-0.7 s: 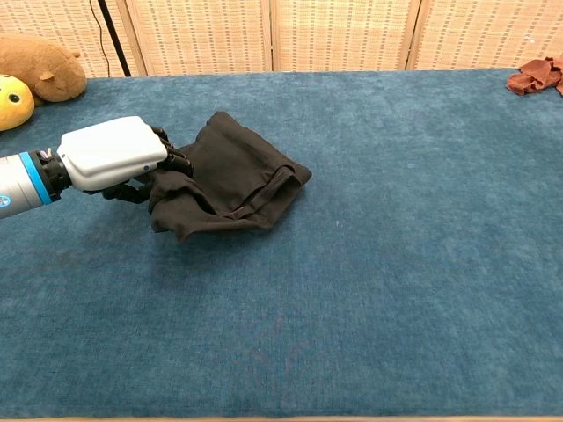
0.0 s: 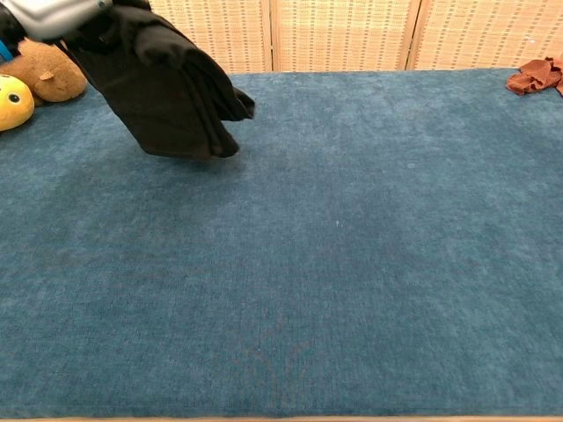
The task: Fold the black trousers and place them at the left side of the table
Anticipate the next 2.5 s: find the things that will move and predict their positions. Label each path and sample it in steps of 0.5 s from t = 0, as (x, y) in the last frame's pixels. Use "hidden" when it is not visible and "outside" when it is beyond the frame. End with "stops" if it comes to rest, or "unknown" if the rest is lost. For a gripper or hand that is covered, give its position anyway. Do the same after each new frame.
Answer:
black trousers: (163, 86) (69, 63) (22, 125) (22, 178) (21, 193) (20, 195)
robot's left hand: (113, 31) outside outside outside outside outside

